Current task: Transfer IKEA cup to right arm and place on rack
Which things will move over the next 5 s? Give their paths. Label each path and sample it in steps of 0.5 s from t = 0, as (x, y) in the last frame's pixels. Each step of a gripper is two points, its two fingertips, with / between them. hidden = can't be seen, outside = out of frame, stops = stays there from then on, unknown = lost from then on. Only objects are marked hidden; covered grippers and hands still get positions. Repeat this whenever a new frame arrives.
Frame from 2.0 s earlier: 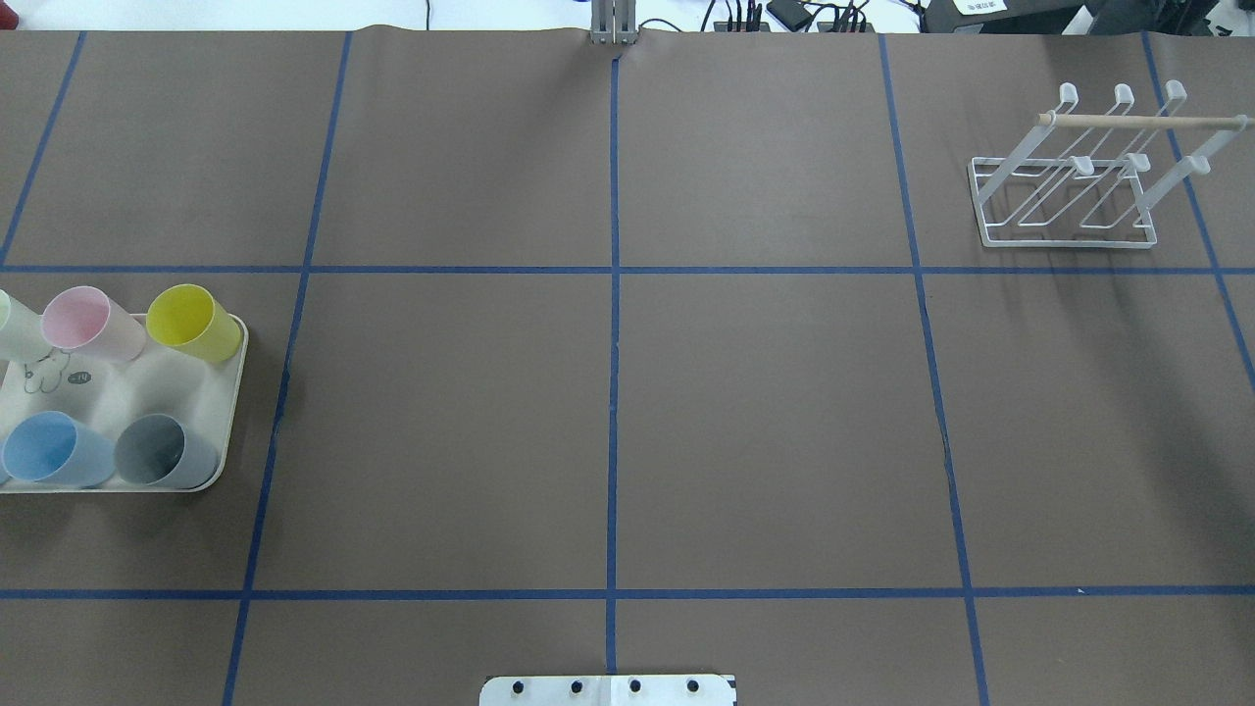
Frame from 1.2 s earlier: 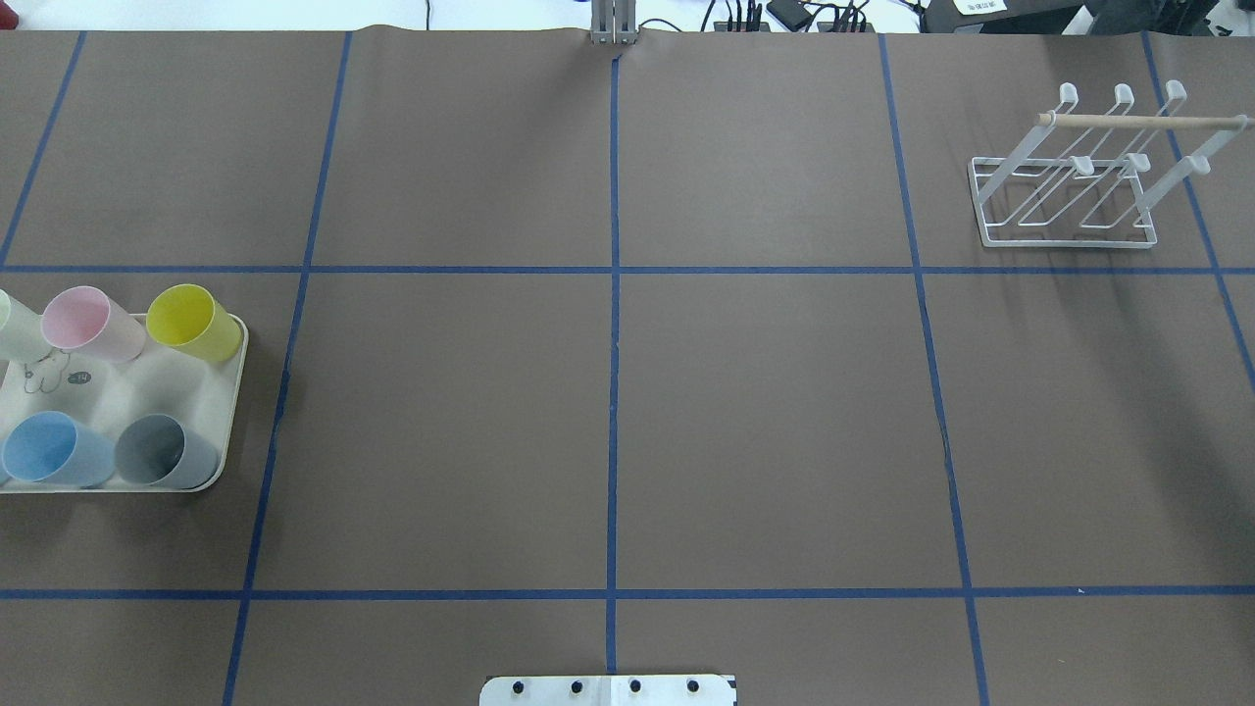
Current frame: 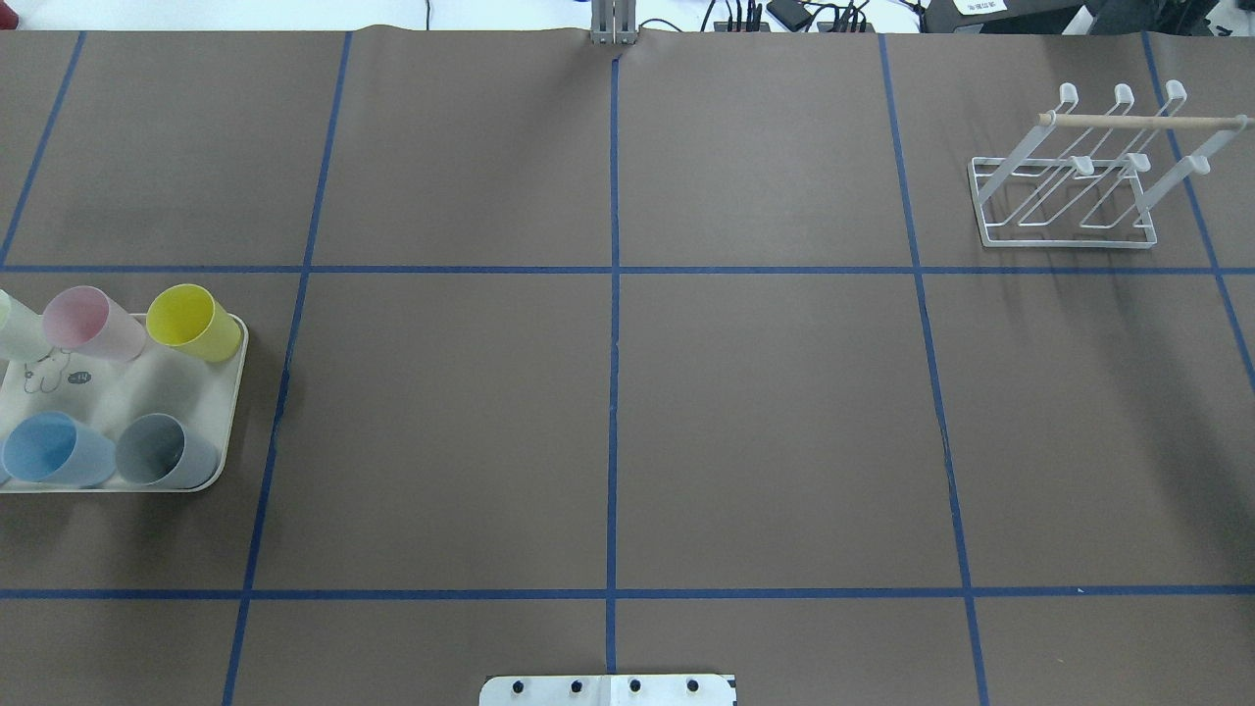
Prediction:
white cup: (12, 326) (12, 326) (12, 326) (12, 325) (10, 322) hidden hidden hidden hidden (377, 205) (447, 210)
robot's left gripper: outside outside outside outside outside outside outside outside (136, 165)/(137, 165) (383, 219)/(384, 219) (478, 246)/(480, 246)
robot's right gripper: outside outside outside outside outside outside outside outside (1141, 221)/(1203, 230) (954, 225)/(1010, 243) (777, 249)/(834, 268)

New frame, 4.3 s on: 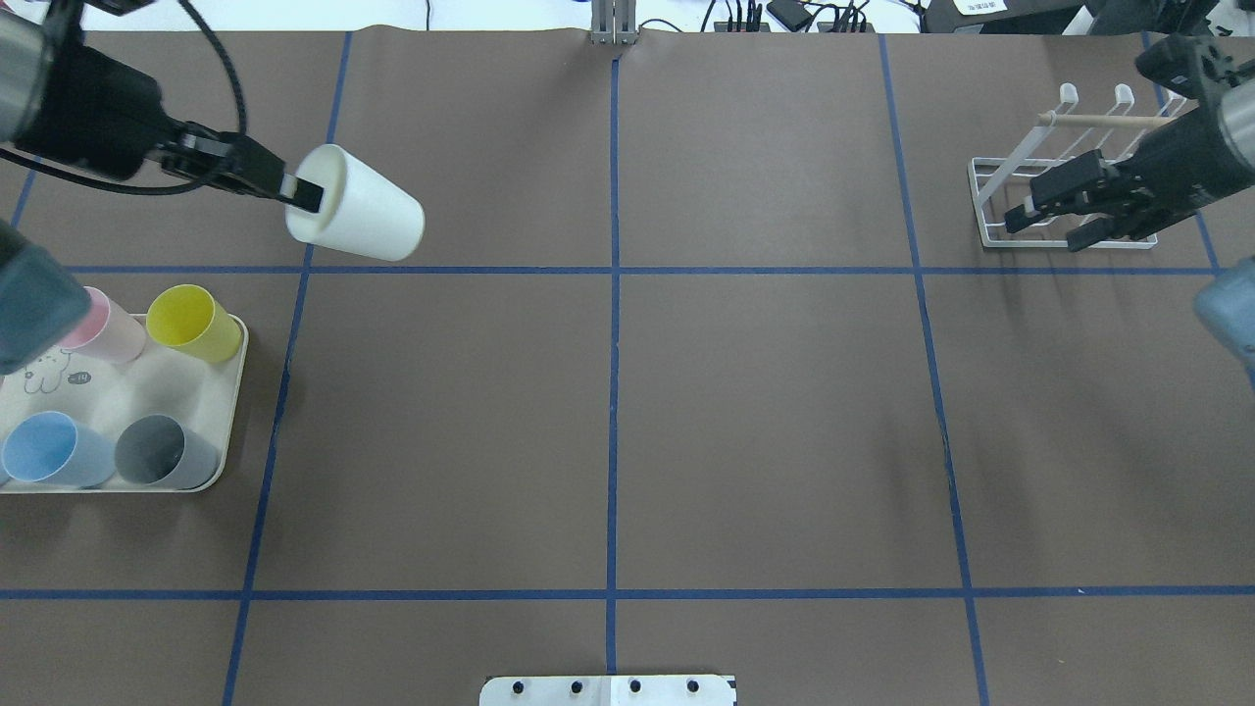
white cup: (355, 204) (426, 208) (496, 213) (544, 211) (555, 198) (565, 198) (575, 204) (584, 210) (580, 216) (576, 222) (581, 230)
robot's left gripper: (318, 201)/(320, 201) (456, 236)/(457, 236) (497, 248)/(498, 247) (504, 229)/(504, 228) (519, 226)/(519, 224) (543, 229)/(542, 227) (549, 239)/(549, 237) (552, 245)/(552, 244) (553, 255)/(552, 232) (542, 272)/(539, 211) (523, 263)/(517, 205)
robot's right gripper: (1010, 225)/(1068, 241) (825, 236)/(883, 254) (701, 268)/(747, 299) (672, 245)/(687, 306) (632, 217)/(631, 298) (619, 192)/(611, 282) (620, 183)/(608, 275) (622, 190)/(605, 277) (622, 209)/(603, 285) (612, 221)/(597, 284) (623, 221)/(607, 283)

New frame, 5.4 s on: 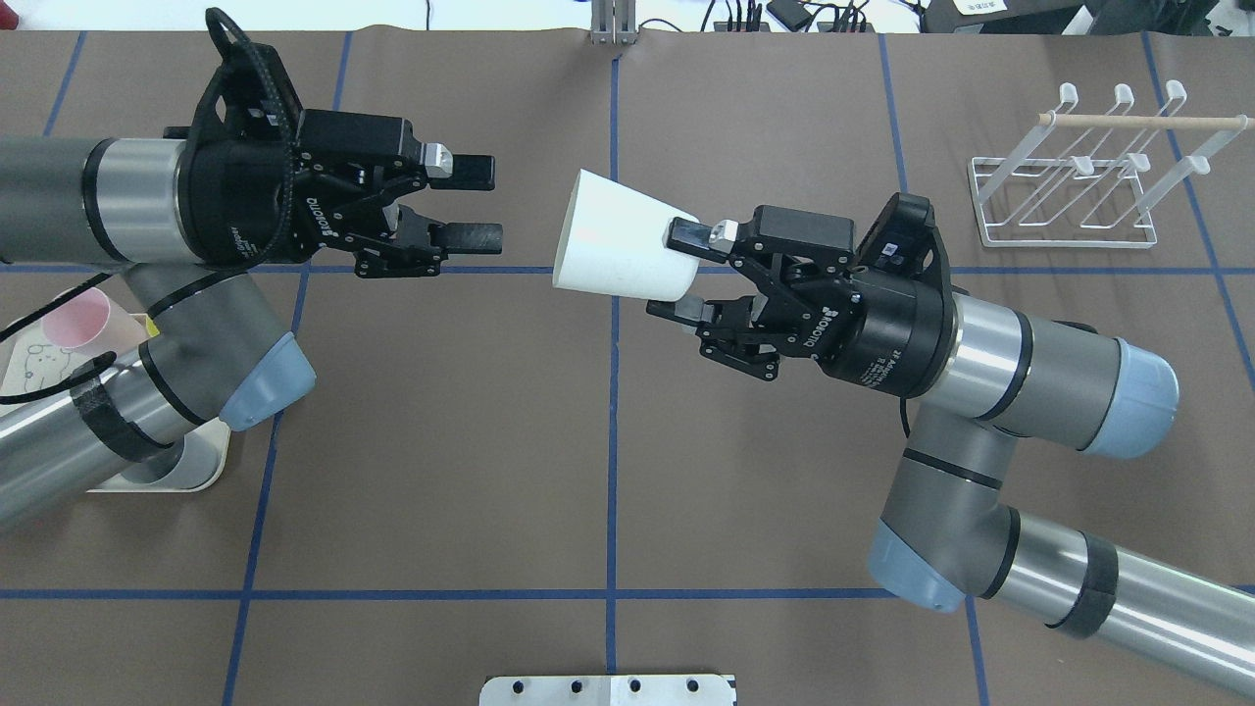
white cup: (624, 241) (727, 194) (846, 159) (1005, 160) (1130, 173) (1131, 153) (1128, 137) (1120, 134) (1117, 142) (1107, 159) (1087, 174)
robot's left gripper: (498, 233)/(490, 174) (457, 197)/(443, 137) (434, 177)/(426, 117) (423, 169)/(422, 110) (410, 179)/(409, 123) (399, 193)/(398, 138) stops
robot's right gripper: (668, 233)/(651, 291) (748, 184)/(744, 235) (864, 151)/(883, 184) (1009, 159)/(1058, 174) (1127, 173)/(1196, 169) (1144, 145)/(1208, 141) (1120, 125)/(1181, 122) (1112, 124)/(1172, 122) (1113, 132)/(1172, 131) (1100, 151)/(1157, 149) (1079, 166)/(1134, 164)

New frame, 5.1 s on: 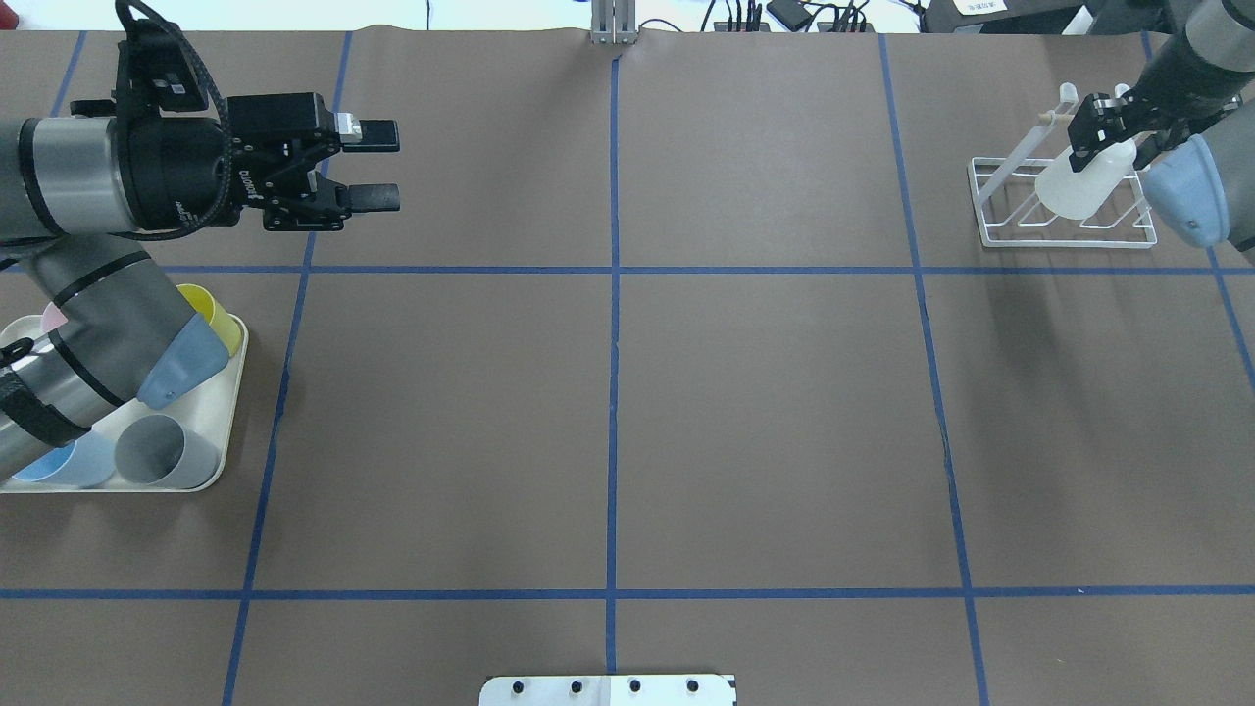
robot's left gripper: (399, 194)/(398, 140) (349, 165)/(362, 131) (204, 117)/(238, 113) (45, 130)/(104, 160) outside outside outside outside outside outside outside
robot's right gripper: (1078, 166)/(1133, 164) (1063, 157)/(1142, 154) (1034, 150)/(1115, 160) (986, 198)/(1065, 208) (969, 213)/(1047, 222) (961, 219)/(1039, 227) (953, 217)/(1031, 227) stops

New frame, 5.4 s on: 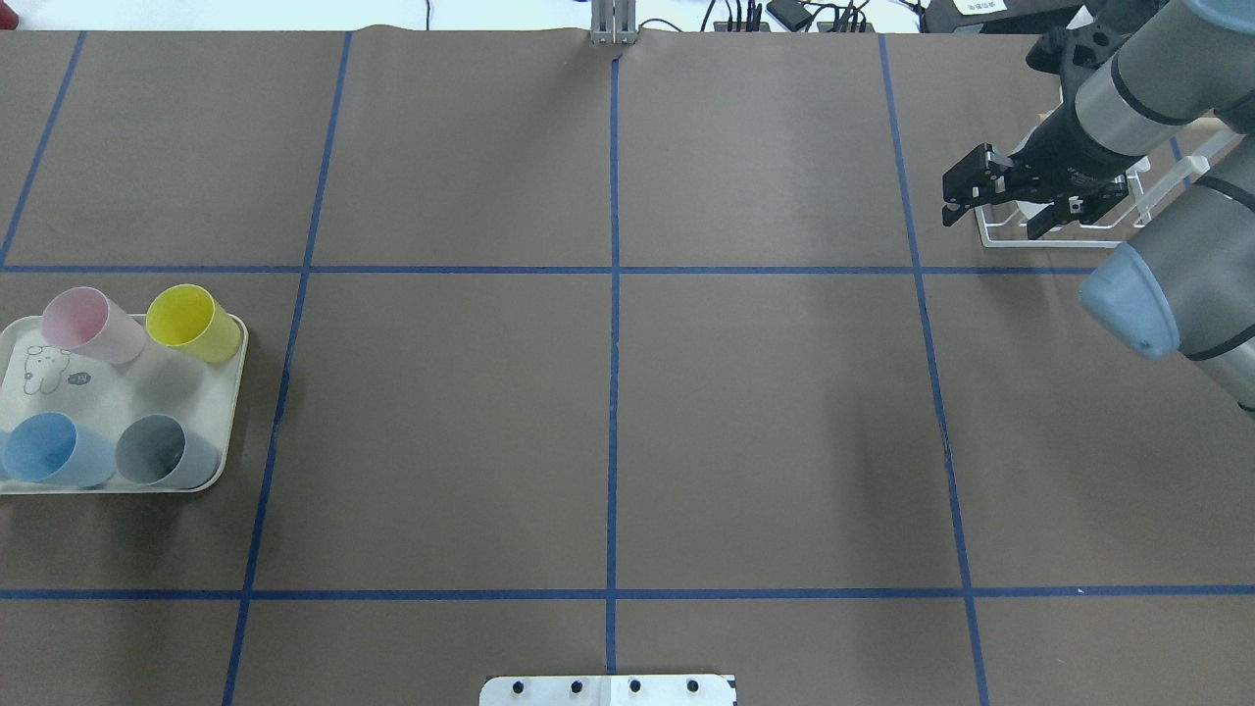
light blue cup: (0, 453) hidden (2, 224) (170, 208) (344, 192) (507, 175) (535, 169) (563, 196) (604, 231) (643, 250) (659, 263)
robot's left gripper: outside outside outside (171, 156)/(172, 156) (396, 198)/(397, 197) (485, 208)/(486, 206) (518, 216)/(518, 213) (552, 246)/(551, 243) (595, 282)/(595, 279) (628, 297)/(627, 294) (642, 313)/(642, 310)
robot's right gripper: (948, 221)/(1026, 232) (947, 221)/(1024, 232) (907, 236)/(984, 245) (833, 228)/(904, 252) (778, 206)/(837, 249) (748, 187)/(789, 251) (729, 183)/(754, 259) (702, 174)/(704, 266) (691, 177)/(687, 275) (682, 195)/(679, 292) (673, 205)/(671, 296)

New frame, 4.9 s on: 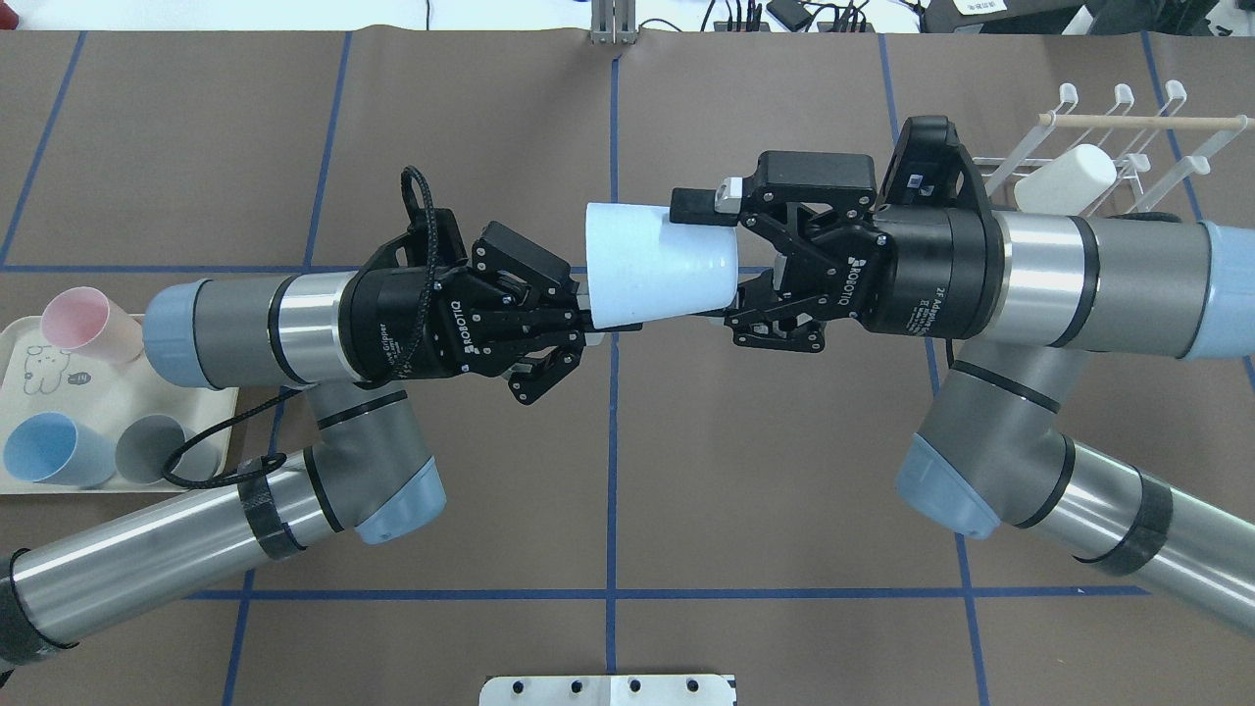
light blue cup: (659, 263) (661, 265) (674, 251) (704, 229) (797, 215) (928, 170) (1083, 142) (1188, 145) (1172, 148) (1171, 148) (1179, 139)
robot's left gripper: (641, 312)/(641, 309) (644, 318)/(643, 313) (628, 331)/(616, 267) (533, 282)/(509, 210) (440, 213)/(432, 167) (356, 148)/(364, 119) (199, 87)/(219, 77) (101, 86)/(125, 83) (89, 100)/(114, 98) stops
robot's right gripper: (674, 205)/(671, 296) (665, 217)/(664, 289) (670, 214)/(668, 285) (707, 188)/(708, 250) (782, 192)/(802, 232) (905, 150)/(945, 173) (1065, 124)/(1125, 131) (1163, 129)/(1224, 132) (1145, 130)/(1201, 138) (1146, 130)/(1201, 139) (1153, 122)/(1209, 130)

